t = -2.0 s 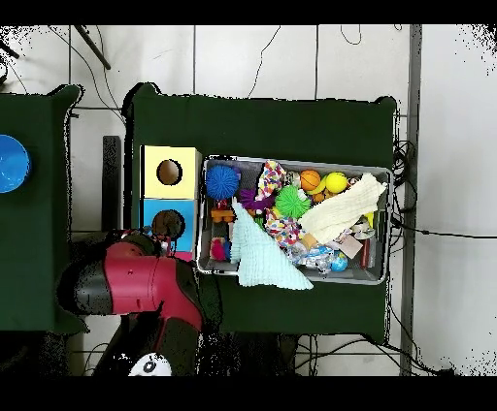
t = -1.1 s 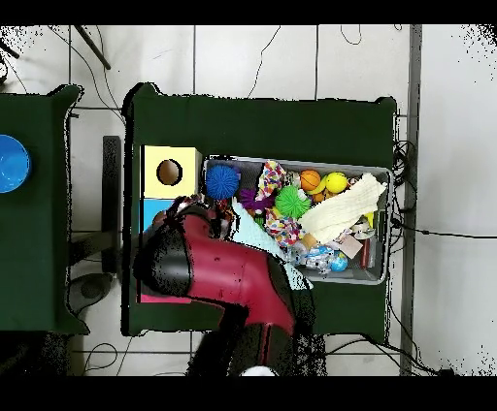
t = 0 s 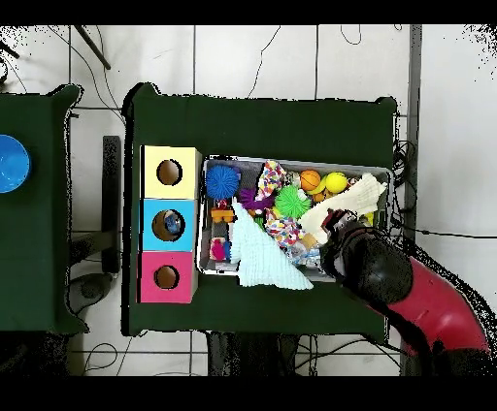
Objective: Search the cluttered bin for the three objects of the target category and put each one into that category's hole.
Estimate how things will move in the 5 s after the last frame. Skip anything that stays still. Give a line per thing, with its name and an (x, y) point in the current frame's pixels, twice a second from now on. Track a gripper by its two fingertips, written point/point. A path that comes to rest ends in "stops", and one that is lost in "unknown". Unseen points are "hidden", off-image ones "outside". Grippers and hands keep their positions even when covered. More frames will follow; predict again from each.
gripper: (341, 217)/(353, 229) (337, 245)/(350, 254) (312, 246)/(326, 252) (297, 241)/(312, 246) (282, 250)/(297, 252) (273, 258)/(288, 259) (270, 260)/(284, 261) (275, 262)/(290, 263) (282, 267)/(296, 269) (293, 257)/(308, 259) (295, 253)/(310, 255)

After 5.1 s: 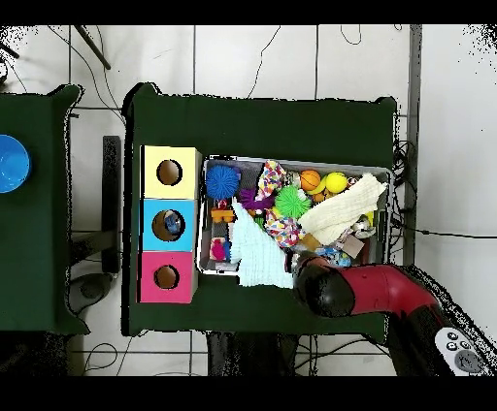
gripper: (295, 252)/(311, 254) (297, 246)/(312, 248) (302, 239)/(317, 242) (305, 236)/(319, 239) (303, 237)/(317, 239) (306, 233)/(321, 235) (314, 225)/(329, 227) (325, 226)/(340, 229) (324, 237)/(337, 241) (325, 242)/(338, 245) (325, 251)/(339, 254)

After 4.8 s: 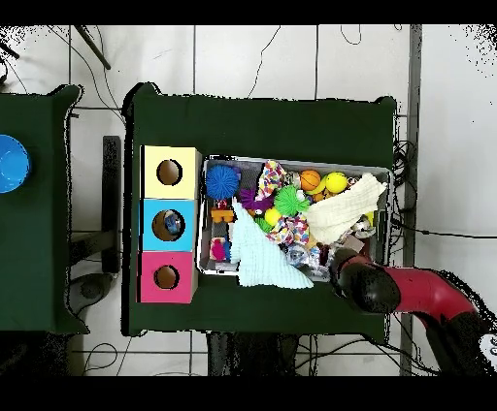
gripper: (324, 245)/(338, 248) (324, 253)/(338, 256) (322, 257)/(337, 259) (309, 264)/(324, 265) (306, 266)/(320, 266) (321, 266)/(335, 268) (335, 264)/(349, 267) (335, 260)/(349, 263) (331, 259)/(346, 261) stops

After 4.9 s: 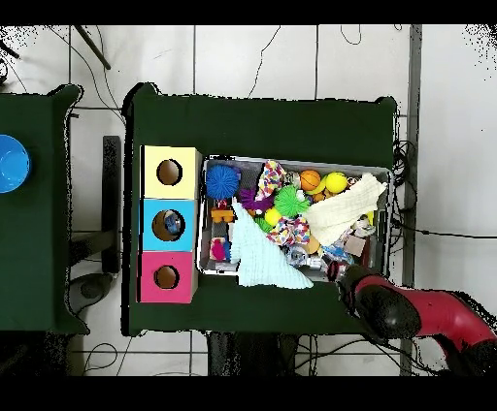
gripper: (330, 257)/(344, 260) (332, 257)/(345, 259) (330, 257)/(344, 259) (333, 249)/(346, 252) (334, 248)/(348, 250) (334, 249)/(348, 250) (335, 249)/(348, 250) (340, 250)/(353, 252) (343, 253)/(356, 254) stops

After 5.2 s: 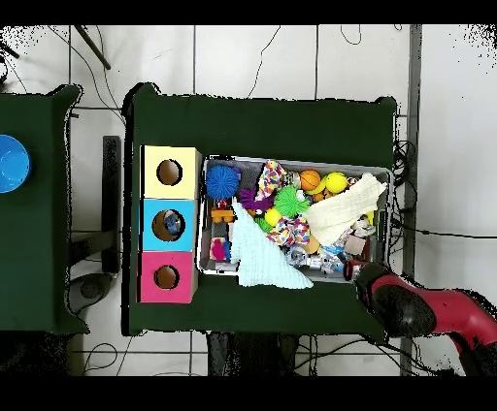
gripper: (344, 254)/(358, 255) (342, 254)/(355, 254) (341, 254)/(355, 254) (337, 251)/(346, 251) (334, 249)/(334, 249) (325, 245)/(325, 245) (320, 238)/(320, 238) (327, 228)/(327, 228) (332, 219)/(332, 219) (323, 218)/(339, 217) (310, 223)/(325, 222)

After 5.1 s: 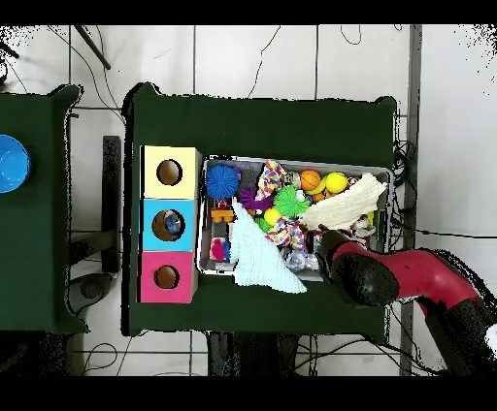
gripper: (306, 228)/(321, 227) (296, 242)/(309, 243) (310, 247)/(323, 248) (317, 229)/(330, 230) (312, 219)/(326, 219) (321, 221)/(334, 222) (332, 226)/(344, 227) (332, 228)/(344, 228) (329, 228)/(341, 228) (325, 228)/(336, 228) (324, 229)/(336, 229)

